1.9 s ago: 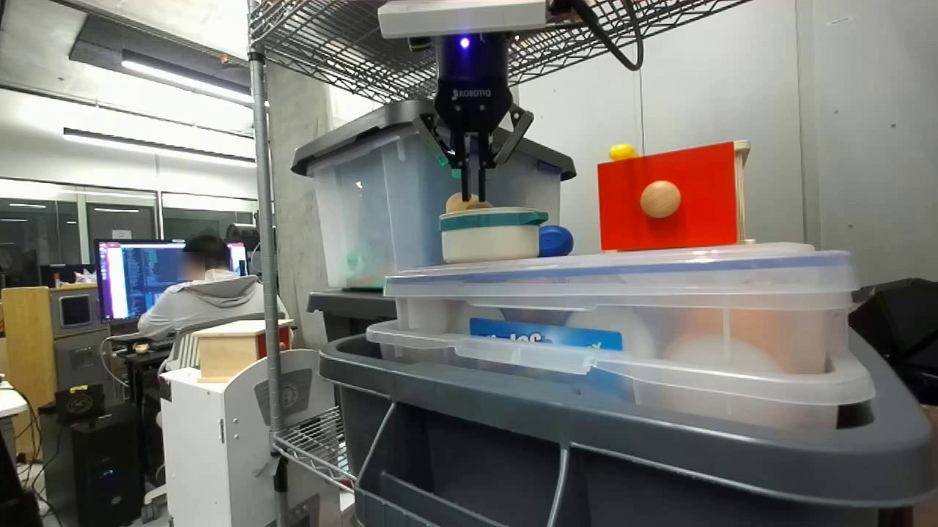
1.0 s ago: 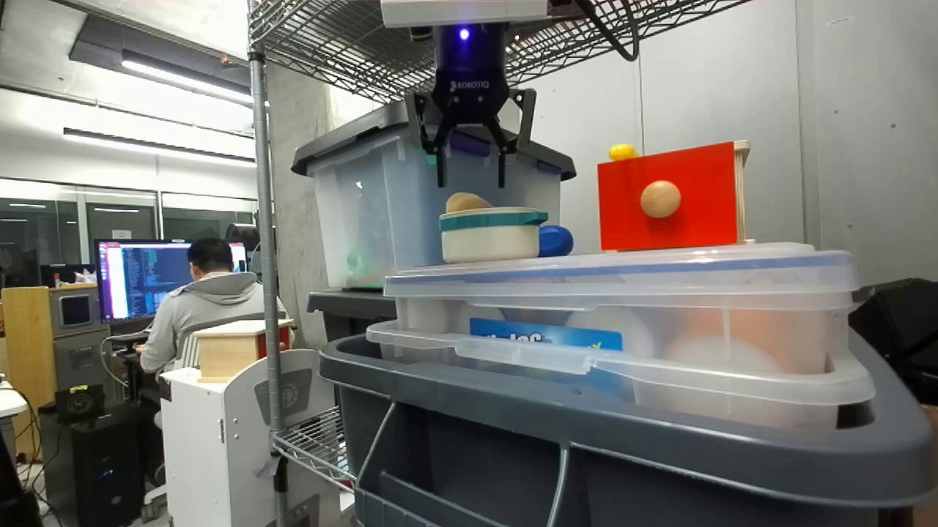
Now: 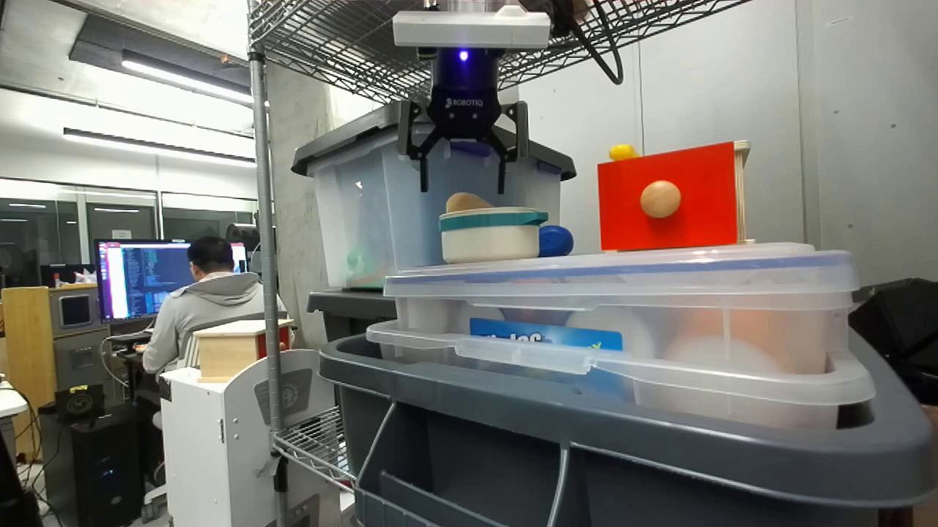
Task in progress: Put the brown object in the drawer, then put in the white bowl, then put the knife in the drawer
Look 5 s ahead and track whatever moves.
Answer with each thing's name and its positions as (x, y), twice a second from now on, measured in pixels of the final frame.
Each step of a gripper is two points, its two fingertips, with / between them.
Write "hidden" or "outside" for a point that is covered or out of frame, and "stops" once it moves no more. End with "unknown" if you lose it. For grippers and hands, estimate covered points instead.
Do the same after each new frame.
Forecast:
brown plush bread: (478, 221) (478, 221) (479, 221) (481, 221) (484, 214) (484, 192) (482, 157) (481, 112) (504, 104) (528, 101) (561, 111)
gripper: (497, 193)/(428, 191) (504, 203)/(436, 201) (507, 208)/(445, 207) (488, 208)/(464, 208) (482, 206)/(478, 206) (478, 174)/(474, 174) (477, 132)/(472, 132) (476, 88)/(471, 88) (492, 83)/(487, 83) (516, 75)/(511, 76) (548, 89)/(543, 90)

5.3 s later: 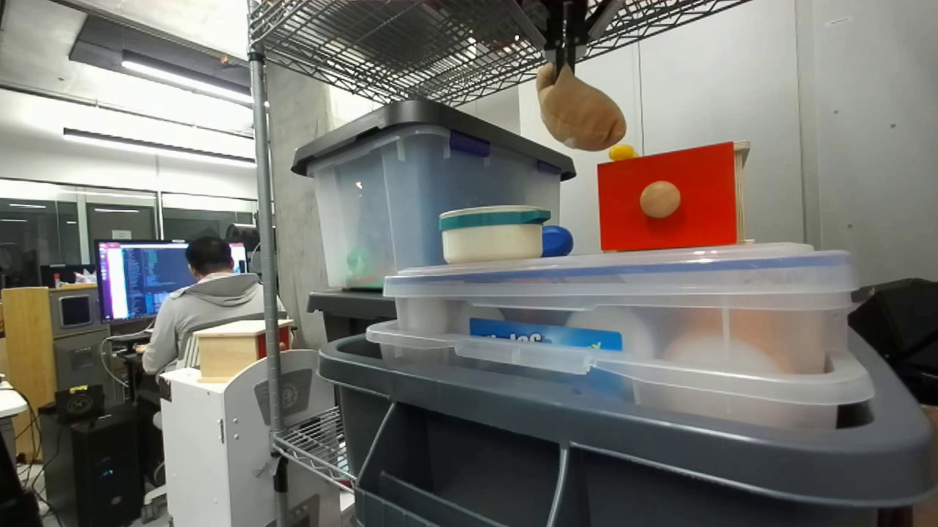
brown plush bread: (579, 111) (595, 117) (622, 118) (650, 118) (666, 122) (650, 135) (639, 145) stops
gripper: (566, 86)/(561, 87) (582, 94)/(576, 95) (612, 78)/(606, 79) (636, 94)/(630, 95) (654, 96)/(648, 96) (623, 125)/(618, 125) (629, 129)/(603, 131) (658, 113)/(590, 118) (673, 90)/(590, 93) (678, 77)/(590, 79) (662, 109)/(577, 107)

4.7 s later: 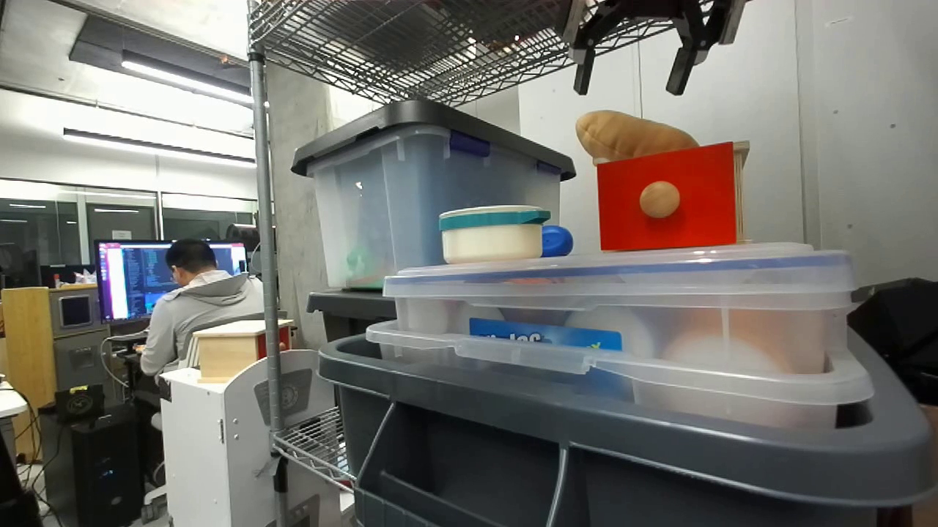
brown plush bread: (638, 143) (638, 143) (638, 143) (638, 143) (638, 143) (638, 143) (640, 144) (640, 145) (634, 144) (611, 138) (587, 134)
gripper: (670, 96)/(583, 95) (660, 110)/(576, 108) (668, 101)/(584, 101) (695, 106)/(609, 112) (696, 121)/(612, 127) (686, 127)/(605, 132) (664, 139)/(621, 141) (645, 145)/(638, 145) (638, 143)/(632, 143) (613, 133)/(607, 133) (587, 126)/(582, 126)

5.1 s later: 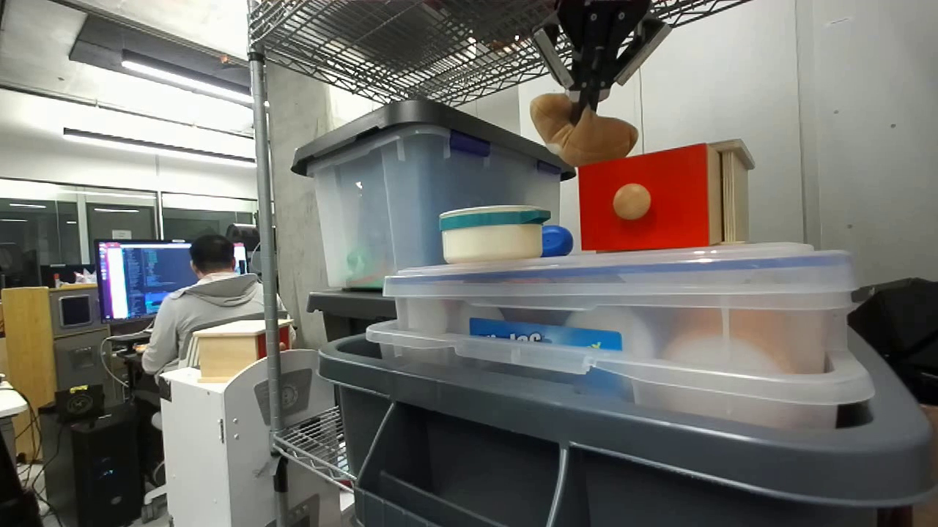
brown plush bread: (583, 133) (546, 138) (530, 148) (520, 163) (507, 178) (494, 193) stops
gripper: (583, 126)/(578, 127) (544, 126)/(539, 127) (528, 144)/(522, 144) (531, 145)/(524, 145) (560, 141)/(511, 141) (575, 136)/(499, 135) (591, 135)/(513, 136) (611, 138)/(532, 143) (623, 138)/(545, 144) (633, 144)/(557, 149) (639, 158)/(566, 163)

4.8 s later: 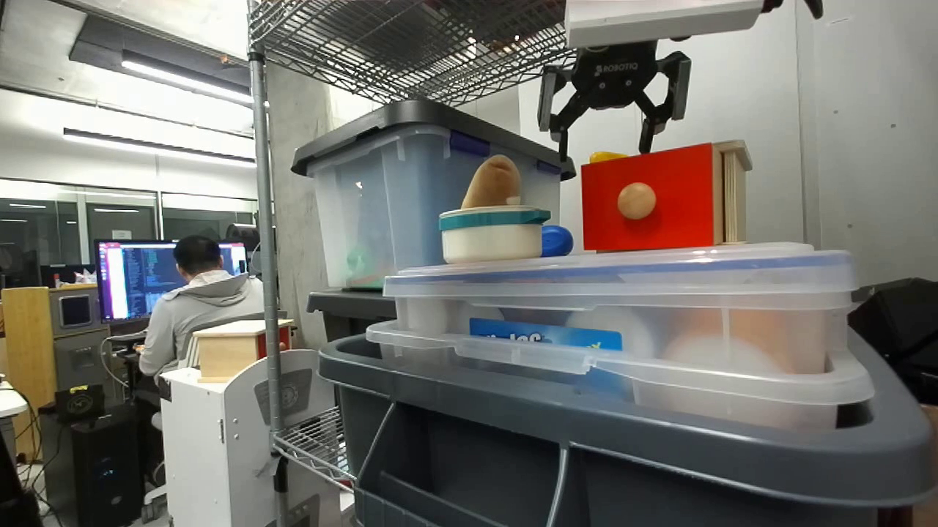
yellow-handled knife: (619, 160) (619, 160) (620, 160) (623, 160) (627, 160) (627, 160) (632, 158) (645, 154) (647, 151) (632, 151) (626, 147)
gripper: (639, 155)/(565, 161) (636, 157)/(565, 162) (636, 154)/(567, 159) (640, 159)/(576, 163) (629, 161)/(602, 164) (627, 162)/(603, 164) (632, 161)/(607, 163) (647, 156)/(621, 158) (649, 149)/(620, 151) (628, 154)/(598, 156) (627, 148)/(594, 150)

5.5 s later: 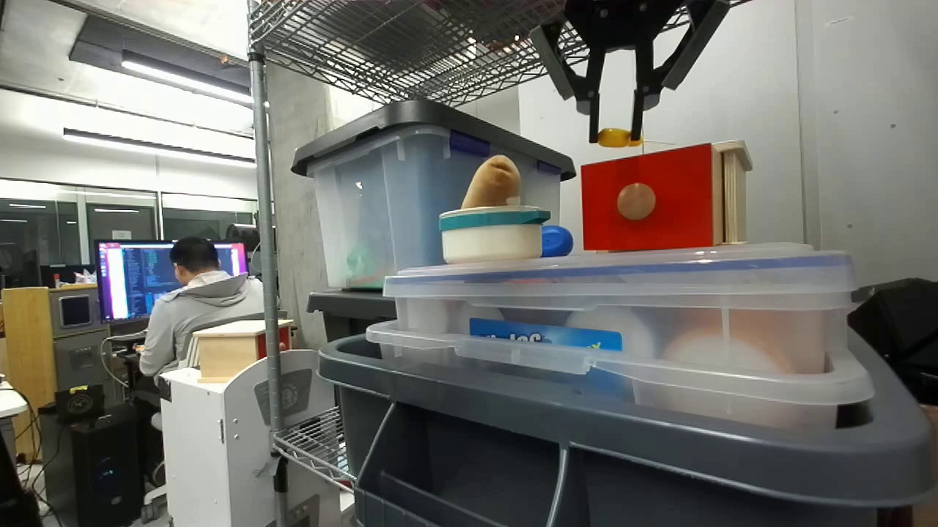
yellow-handled knife: (630, 139) (623, 125) (615, 124) (607, 123) (599, 123) (591, 112) (582, 101) (579, 102) (585, 105) (597, 113) (612, 129)
gripper: (630, 140)/(596, 142) (624, 123)/(589, 126) (597, 105)/(563, 106) (593, 105)/(557, 105) (590, 117)/(556, 116) (593, 121)/(561, 118) (568, 88)/(538, 84) (567, 89)/(536, 86) (571, 93)/(540, 89) (581, 99)/(551, 93) (599, 125)/(570, 119)

